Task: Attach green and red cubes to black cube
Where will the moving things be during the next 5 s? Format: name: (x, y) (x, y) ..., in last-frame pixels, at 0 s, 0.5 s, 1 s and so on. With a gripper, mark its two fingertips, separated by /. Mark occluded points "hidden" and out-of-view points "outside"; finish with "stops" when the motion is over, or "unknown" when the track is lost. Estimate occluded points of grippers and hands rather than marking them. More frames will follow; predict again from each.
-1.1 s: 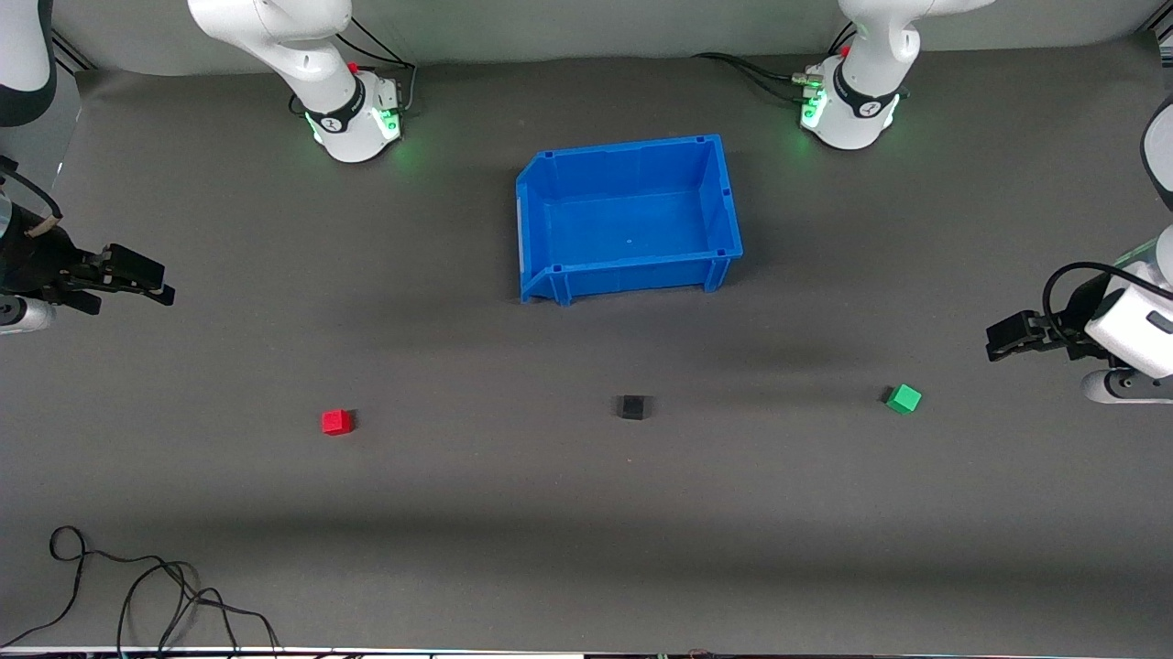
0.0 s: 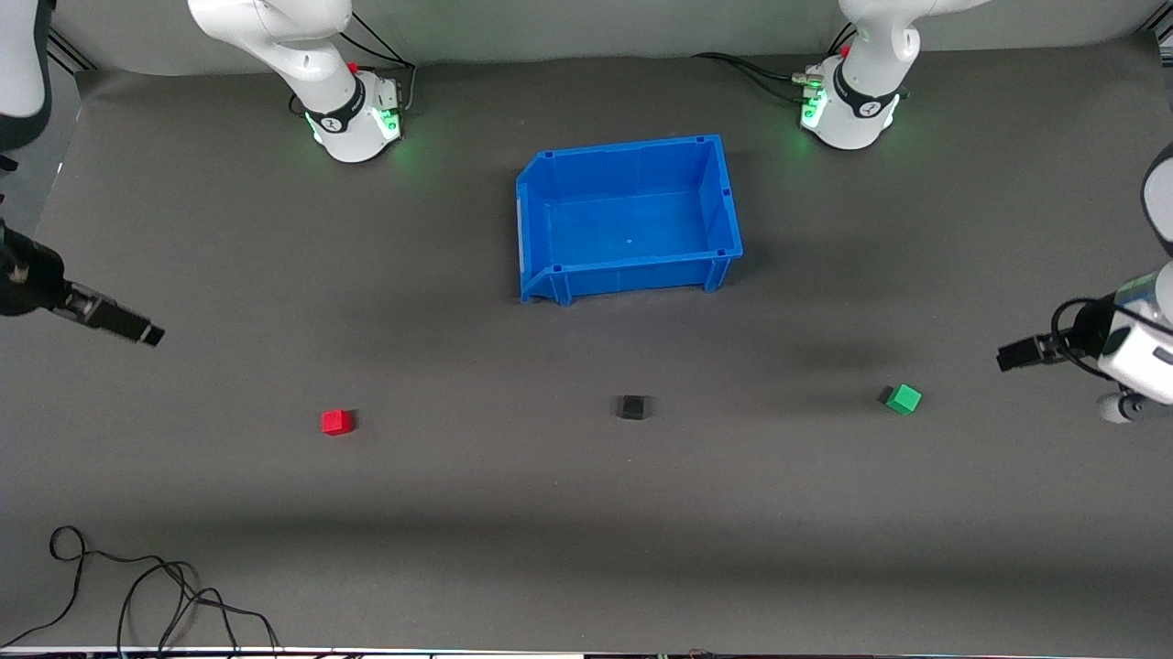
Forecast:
red cube: (337, 421) (337, 421) (337, 421) (337, 422) (336, 426) (336, 430) (338, 436) (374, 441) (469, 433) (551, 415) (583, 401)
green cube: (904, 399) (904, 399) (904, 399) (903, 400) (899, 403) (896, 406) (882, 411) (820, 419) (738, 410) (684, 408) (661, 403)
robot's left gripper: (1002, 362)/(1068, 351) (964, 394)/(1014, 369) (935, 418)/(961, 379) (909, 424)/(926, 384) (906, 417)/(915, 393) (908, 415)/(915, 398) (885, 427)/(890, 408) (834, 437)/(836, 417) (751, 422)/(750, 402) (689, 419)/(687, 400) (672, 414)/(671, 396)
robot's right gripper: (103, 314)/(159, 336) (180, 326)/(198, 383) (252, 380)/(259, 436) (307, 404)/(306, 455) (334, 408)/(333, 456) (336, 415)/(336, 451) (334, 427)/(334, 447) (374, 433)/(375, 455) (469, 423)/(469, 446) (558, 404)/(558, 425) (583, 392)/(584, 413)

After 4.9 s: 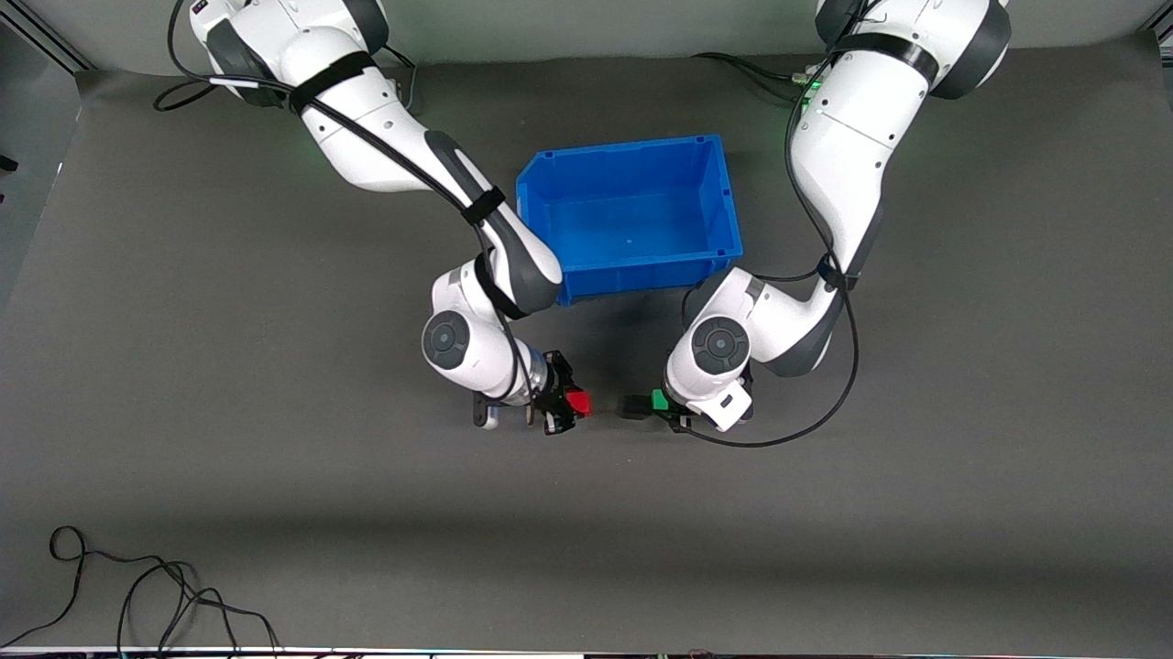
red cube: (577, 403) (598, 398) (608, 403) stops
robot's left gripper: (671, 412)/(670, 393) (669, 421)/(667, 402) (661, 418)/(660, 400) (657, 417)/(657, 398) (668, 441)/(666, 397) (760, 444)/(780, 393) (883, 410)/(932, 372) (994, 328)/(1065, 320) (1024, 274)/(1103, 272) stops
robot's right gripper: (578, 395)/(579, 415) (598, 388)/(600, 408) (607, 393)/(609, 413) (608, 394)/(609, 418) (598, 399)/(599, 448) (534, 396)/(540, 452) (373, 336)/(403, 390) (212, 295)/(260, 332) (91, 295)/(154, 307) (74, 305)/(143, 305) (74, 304)/(143, 305)

